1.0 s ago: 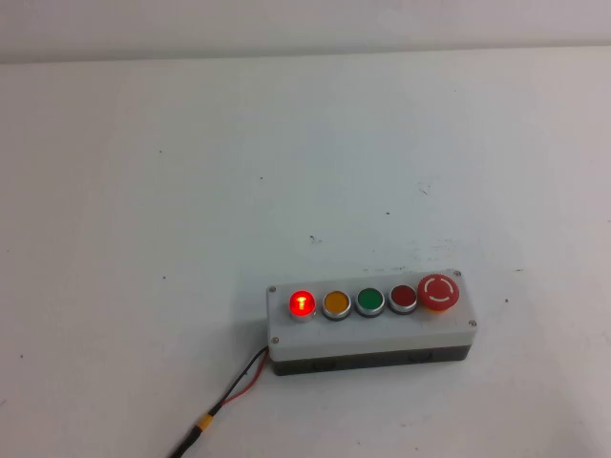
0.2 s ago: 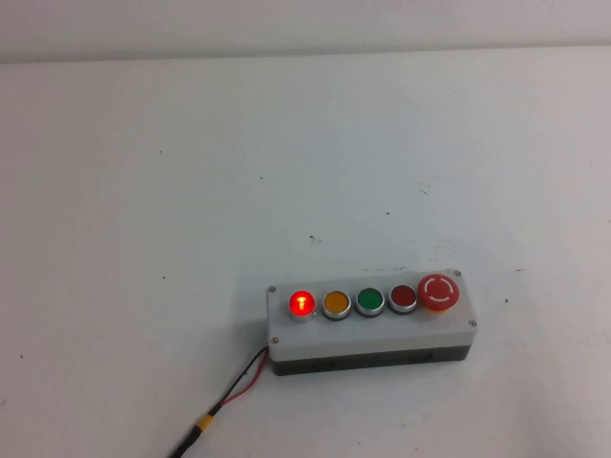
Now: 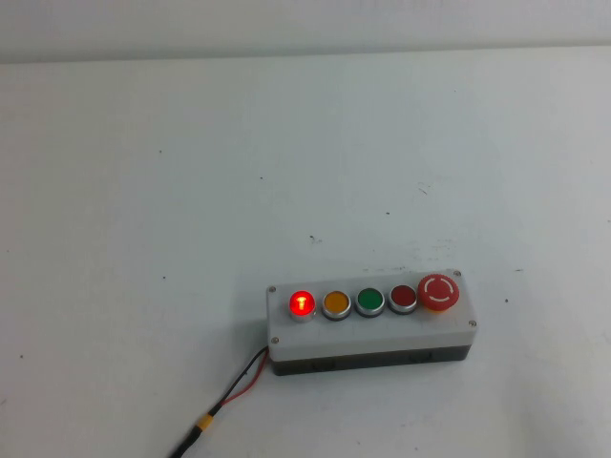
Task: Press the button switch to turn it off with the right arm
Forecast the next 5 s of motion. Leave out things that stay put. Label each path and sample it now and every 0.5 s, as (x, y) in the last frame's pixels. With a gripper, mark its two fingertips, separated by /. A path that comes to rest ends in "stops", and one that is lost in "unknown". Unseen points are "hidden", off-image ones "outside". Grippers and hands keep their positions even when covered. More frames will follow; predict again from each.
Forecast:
robot's right gripper: outside outside (586, 322)/(586, 322) (356, 291)/(356, 291) (299, 294)/(299, 294) (300, 298)/(300, 298) (303, 302)/(303, 302) (359, 271)/(359, 271) (485, 346)/(485, 346) (520, 310)/(520, 310) outside

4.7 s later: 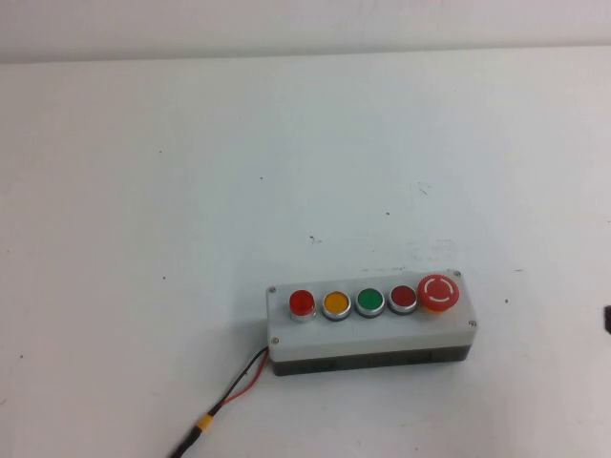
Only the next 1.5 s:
robot's right gripper: (607, 306)/(607, 306) outside outside outside

